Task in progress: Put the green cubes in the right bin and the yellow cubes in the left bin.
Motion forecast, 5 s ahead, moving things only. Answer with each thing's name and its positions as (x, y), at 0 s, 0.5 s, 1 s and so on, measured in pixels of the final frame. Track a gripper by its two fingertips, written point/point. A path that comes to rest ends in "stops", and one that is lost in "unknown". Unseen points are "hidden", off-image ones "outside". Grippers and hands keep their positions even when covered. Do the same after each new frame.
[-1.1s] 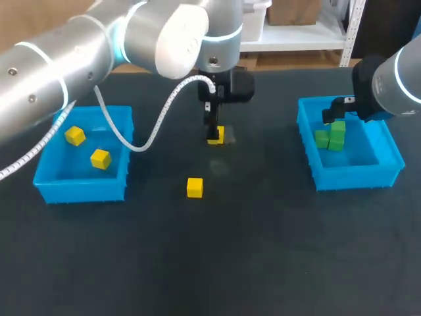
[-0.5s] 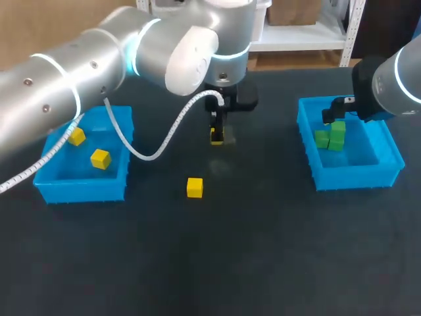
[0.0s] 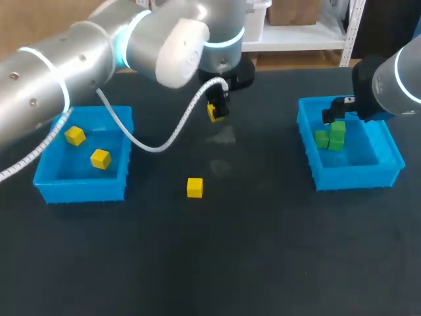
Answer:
yellow cube: (215, 111) (179, 72) (115, 78) (110, 98) (104, 119) (101, 131) stops
yellow cube: (195, 188) (195, 188) (195, 188) (195, 188) (195, 188) (195, 188) (195, 188) (195, 188) (195, 188) (195, 188) (192, 163)
robot's left gripper: (214, 110)/(217, 120) (176, 70)/(184, 77) (110, 77)/(122, 80) (82, 121)/(95, 123) (87, 97)/(115, 107) (137, 81)/(159, 103) (168, 108)/(172, 138) (190, 142)/(190, 173) (197, 167)/(196, 199) (193, 172)/(193, 205) (194, 178)/(195, 194)

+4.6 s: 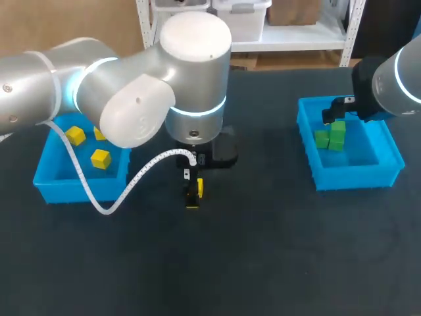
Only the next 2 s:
yellow cube: (195, 188) (191, 157) (188, 127) (150, 119) (105, 117)
robot's left gripper: (192, 172)/(192, 204) (195, 178)/(196, 189) (191, 130)/(197, 140) (144, 85)/(154, 91) (95, 109)/(107, 112)

